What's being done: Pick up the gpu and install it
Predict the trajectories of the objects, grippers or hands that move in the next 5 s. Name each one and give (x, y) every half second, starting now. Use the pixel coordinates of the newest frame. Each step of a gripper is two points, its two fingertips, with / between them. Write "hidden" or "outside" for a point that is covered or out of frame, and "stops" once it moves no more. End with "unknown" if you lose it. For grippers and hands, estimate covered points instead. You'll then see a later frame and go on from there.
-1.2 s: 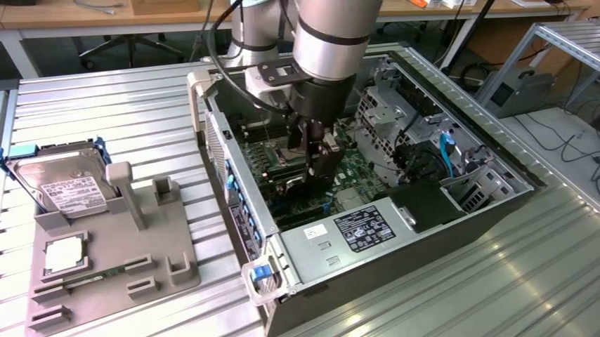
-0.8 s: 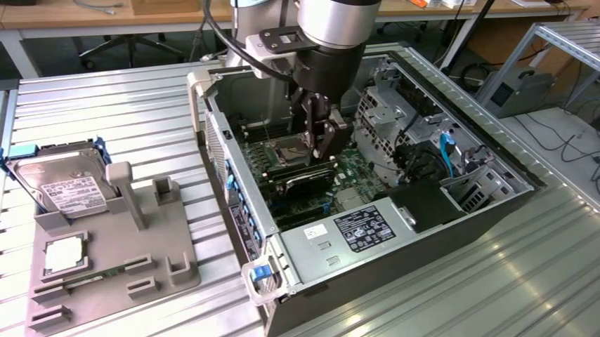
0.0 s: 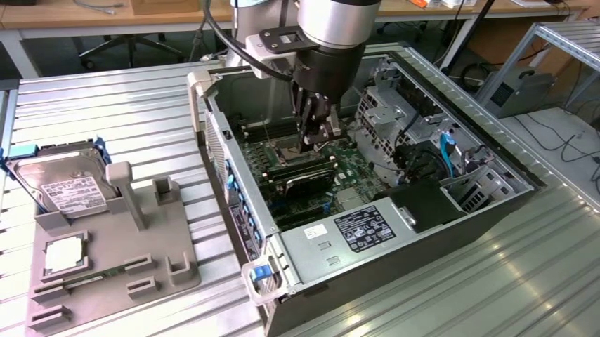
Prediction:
black two-finger gripper: (308, 146)/(311, 151) (307, 150)/(310, 155) (306, 154)/(309, 159) (305, 158)/(308, 163) (304, 162)/(307, 167) (304, 166)/(307, 170) (303, 163)/(306, 168) (303, 164)/(305, 168) (301, 167)/(304, 172) stops

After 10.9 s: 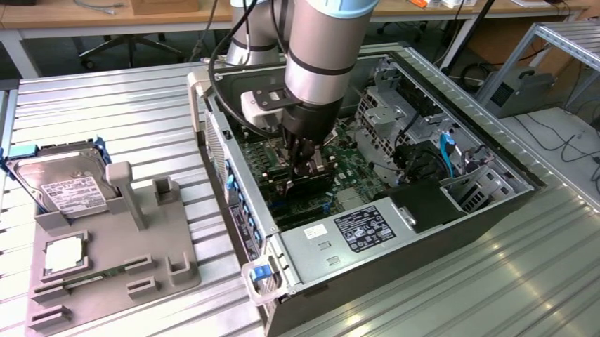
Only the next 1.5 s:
black two-finger gripper: (301, 177)/(304, 182) (301, 172)/(304, 176) (302, 166)/(304, 170) (303, 159)/(306, 164)

